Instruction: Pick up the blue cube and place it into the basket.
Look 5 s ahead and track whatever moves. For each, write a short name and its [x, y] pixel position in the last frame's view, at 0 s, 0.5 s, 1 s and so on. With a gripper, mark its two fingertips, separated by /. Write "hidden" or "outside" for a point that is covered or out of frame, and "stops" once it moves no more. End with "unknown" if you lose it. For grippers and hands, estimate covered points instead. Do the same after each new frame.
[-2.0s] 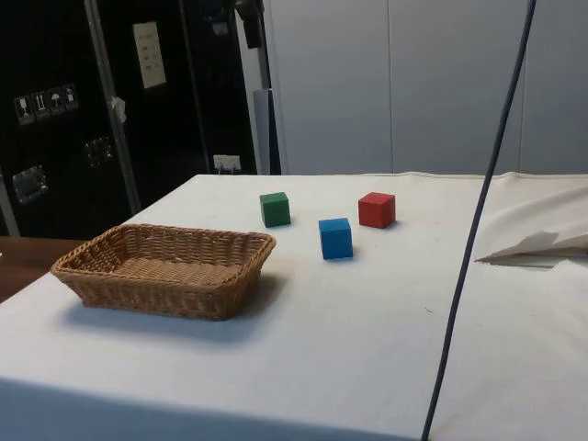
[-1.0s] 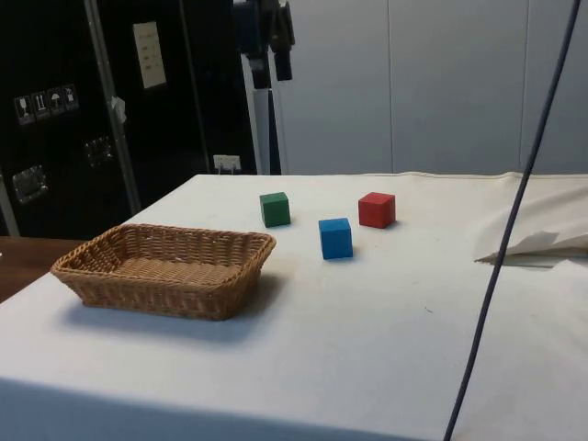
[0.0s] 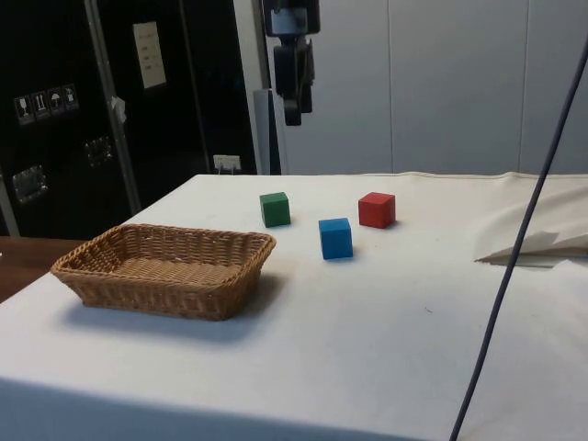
blue cube: [335, 238] [335, 238] [335, 238] [335, 238] [335, 238] [335, 238] [335, 238] [335, 238] [335, 237] [332, 235] [319, 217]
black robot gripper: [293, 122]/[305, 109] [304, 140]/[312, 125] [315, 155]/[318, 140] [320, 180]/[322, 163] [326, 212]/[328, 192] [331, 229]/[332, 209] [331, 234]/[332, 214] [334, 238]/[334, 221] [336, 241]/[336, 227] [333, 239]/[333, 226] [320, 222]/[322, 210]

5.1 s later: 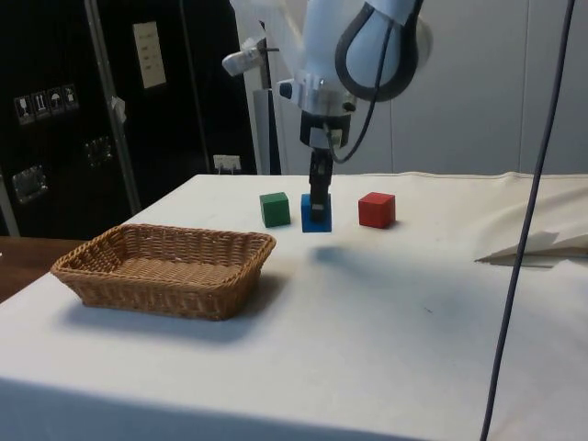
blue cube: [316, 213] [298, 191] [278, 178] [256, 170] [233, 167] [206, 170] [185, 183] [175, 203] [170, 222] [167, 240] [165, 256]
black robot gripper: [317, 218]/[319, 206] [297, 196]/[300, 185] [276, 182]/[281, 172] [254, 174]/[260, 164] [230, 171]/[237, 161] [203, 175]/[211, 165] [180, 188]/[189, 177] [169, 208]/[179, 196] [165, 227]/[176, 214] [162, 245]/[174, 231] [159, 260]/[172, 244]

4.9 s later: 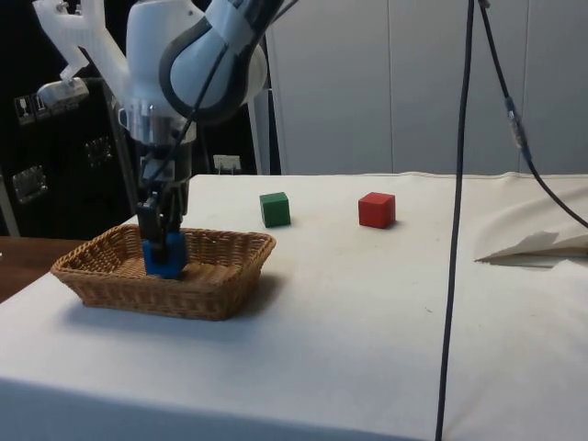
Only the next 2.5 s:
black robot gripper: [160, 260]/[172, 245] [156, 260]/[174, 239] [152, 260]/[175, 234] [141, 231]/[165, 208] [140, 198]/[165, 177] [146, 170]/[172, 152]

